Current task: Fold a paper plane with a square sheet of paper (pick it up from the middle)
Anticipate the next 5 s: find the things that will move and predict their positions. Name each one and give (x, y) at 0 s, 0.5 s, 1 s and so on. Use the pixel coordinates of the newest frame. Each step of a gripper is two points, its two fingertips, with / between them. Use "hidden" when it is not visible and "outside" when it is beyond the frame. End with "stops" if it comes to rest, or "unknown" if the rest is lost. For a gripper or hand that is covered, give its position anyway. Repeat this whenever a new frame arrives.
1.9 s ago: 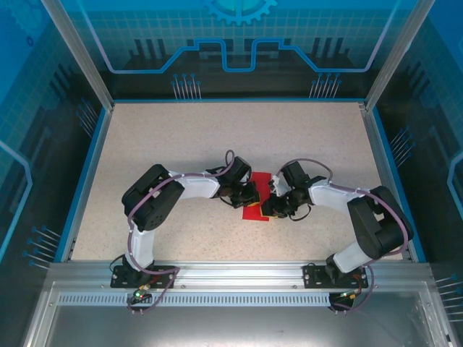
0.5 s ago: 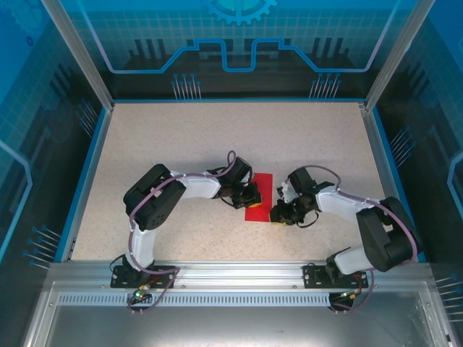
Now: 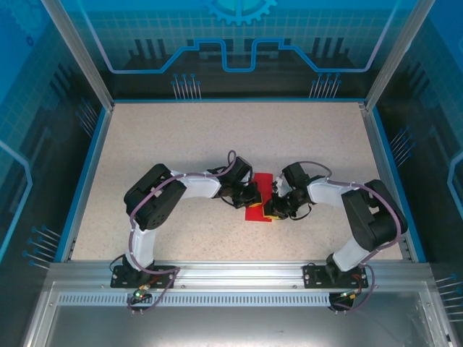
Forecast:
robot's left gripper: (260, 203)/(260, 203) (260, 201)/(260, 201) (259, 204)/(259, 204) (254, 199)/(254, 199) (247, 193)/(247, 193) (244, 186)/(244, 186) (252, 199)/(252, 199) stops
robot's right gripper: (264, 215)/(266, 216) (265, 217)/(266, 217) (266, 217)/(266, 217) (265, 216)/(265, 216) (265, 215)/(265, 215) (265, 215)/(265, 215) (267, 217)/(267, 217) (257, 207)/(259, 208) (262, 214)/(264, 215) (270, 219)/(275, 221) (268, 205)/(274, 207)

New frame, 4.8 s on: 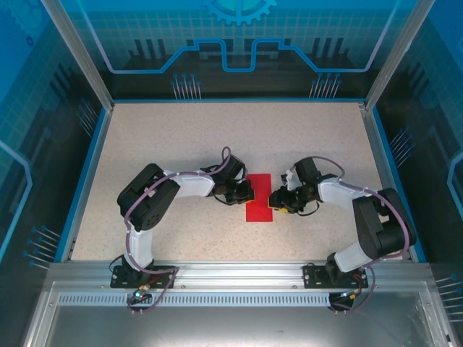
red paper sheet: (259, 197) (259, 197) (259, 197) (259, 196) (272, 191) (274, 192) (259, 200) (257, 199) (252, 199) stops
robot's left gripper: (252, 199)/(252, 199) (252, 199)/(252, 199) (252, 199)/(252, 199) (252, 198)/(252, 198) (223, 181)/(229, 179) (172, 188)/(182, 181) (180, 190)/(192, 183) (223, 181)/(229, 178) (224, 182)/(230, 180) (245, 183)/(248, 182) (249, 190)/(250, 190)
robot's right gripper: (269, 206)/(275, 208) (267, 206)/(273, 208) (264, 203)/(269, 206) (265, 205)/(266, 206) (279, 185)/(280, 185) (260, 200)/(264, 197) (248, 203)/(259, 201) (255, 193)/(260, 194) (245, 196)/(249, 196) (264, 194)/(272, 196) (259, 203)/(267, 206)

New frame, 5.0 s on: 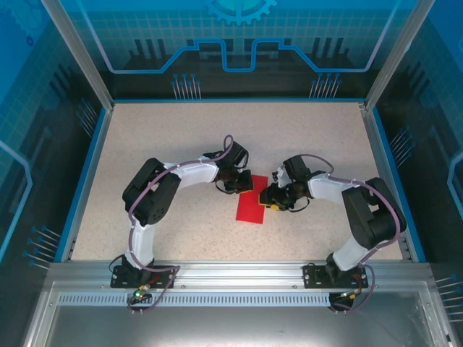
robot's left gripper: (249, 190)/(250, 190) (249, 192)/(250, 192) (242, 192)/(250, 190) (256, 219)/(267, 228) (254, 213)/(263, 223) (257, 214)/(257, 214) (253, 211)/(254, 211) (252, 211)/(252, 211) (245, 202)/(246, 202) (246, 200)/(246, 200) (244, 203)/(244, 203)
robot's right gripper: (260, 203)/(267, 206) (256, 202)/(263, 206) (259, 201)/(260, 202) (259, 201)/(261, 202) (259, 201)/(262, 203) (260, 200)/(263, 202) (268, 185)/(271, 187) (258, 190)/(260, 191) stops

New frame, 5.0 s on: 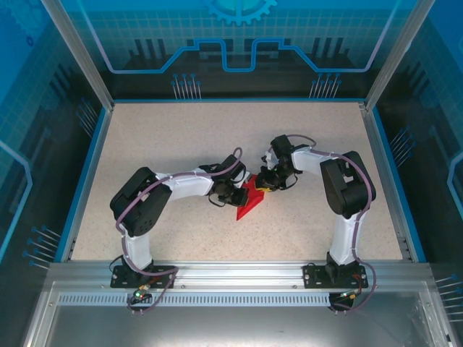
robot's right gripper: (257, 189)/(260, 190) (257, 189)/(260, 190) (256, 189)/(260, 190) (256, 189)/(260, 190) (261, 181)/(264, 182) (248, 210)/(249, 210) (241, 210)/(242, 211) (240, 211)/(240, 212) stops

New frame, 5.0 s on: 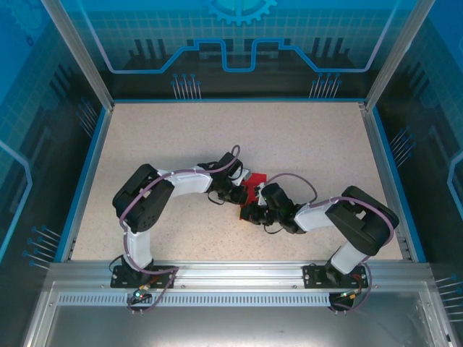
robot's right gripper: (239, 214)/(240, 214) (239, 214)/(240, 214) (238, 216)/(239, 216) (249, 204)/(250, 204) (247, 207)/(248, 207) (251, 201)/(251, 201) (253, 203)/(254, 204) (256, 193)/(257, 194) (261, 197)/(261, 197) (263, 194)/(263, 195) (255, 191)/(256, 191)

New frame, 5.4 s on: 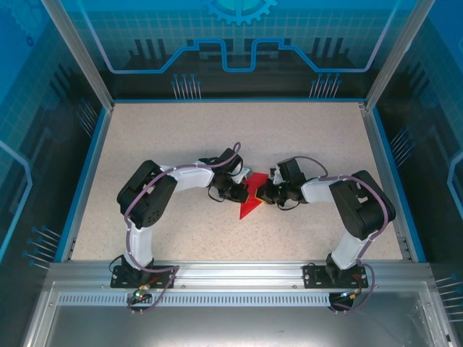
robot's left gripper: (245, 201)/(245, 201) (239, 193)/(246, 194) (249, 207)/(250, 207) (245, 206)/(246, 206) (246, 206)/(246, 206) (252, 204)/(252, 204) (248, 209)/(248, 209) (245, 209)/(245, 209) (248, 206)/(248, 206) (244, 213)/(244, 213) (238, 217)/(239, 217)

